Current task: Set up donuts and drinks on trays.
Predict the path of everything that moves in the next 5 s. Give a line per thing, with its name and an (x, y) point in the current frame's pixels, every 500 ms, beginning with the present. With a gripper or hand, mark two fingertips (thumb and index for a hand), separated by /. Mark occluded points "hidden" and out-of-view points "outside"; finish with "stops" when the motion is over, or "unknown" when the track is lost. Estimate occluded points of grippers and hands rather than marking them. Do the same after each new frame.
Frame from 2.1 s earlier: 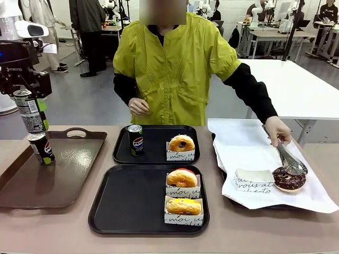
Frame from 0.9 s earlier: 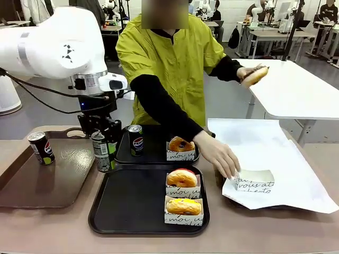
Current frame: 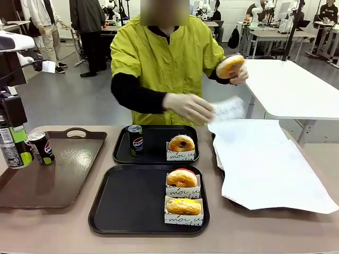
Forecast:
black and green Pepsi can: (13, 146) (12, 147) (12, 147) (51, 152) (91, 163) (117, 174) (127, 175) stops
chocolate-glazed donut: (230, 67) (186, 67) (157, 83) (156, 91) (163, 103) (176, 120) (178, 127) stops
white paper box with lettering: (227, 110) (157, 102) (156, 101) (158, 103) (165, 113) (177, 129) (179, 134) stops
metal tongs: (234, 68) (207, 72) (183, 81) (180, 84) (197, 80) (226, 72) (230, 72) (223, 74) (213, 77) (206, 80) (212, 80)
hand on the left: (210, 110)/(215, 112) (146, 96)/(147, 103) (146, 95)/(147, 102) (145, 95)/(148, 101) (153, 104)/(157, 110) (165, 120)/(169, 126) (165, 123)/(164, 130) outside outside outside outside
hand on the right: (233, 75)/(238, 78) (210, 73)/(208, 79) (189, 83)/(188, 86) (186, 83)/(187, 88) (198, 80)/(201, 86) (220, 75)/(225, 81) (222, 77)/(227, 82) (215, 81)/(220, 85) (206, 84)/(210, 89) (200, 87)/(204, 92) (206, 86)/(210, 92)
robot's left gripper: (21, 142)/(11, 136) (16, 142)/(6, 136) (16, 142)/(6, 136) (62, 147)/(50, 141) (126, 174)/(112, 165) (132, 181)/(118, 172) (135, 178)/(121, 170) (137, 173)/(124, 166) (139, 176)/(122, 167) (142, 174)/(121, 163) (138, 157)/(112, 149)

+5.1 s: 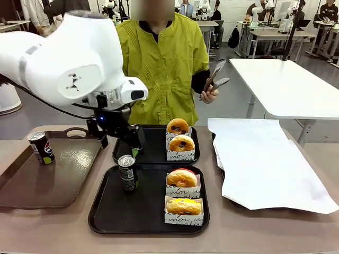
robot's left gripper: (134, 155)/(107, 148) (121, 149)/(91, 141) (124, 152)/(94, 144) (121, 151)/(91, 145) (56, 115)/(31, 127) (7, 102)/outside outside outside outside stops

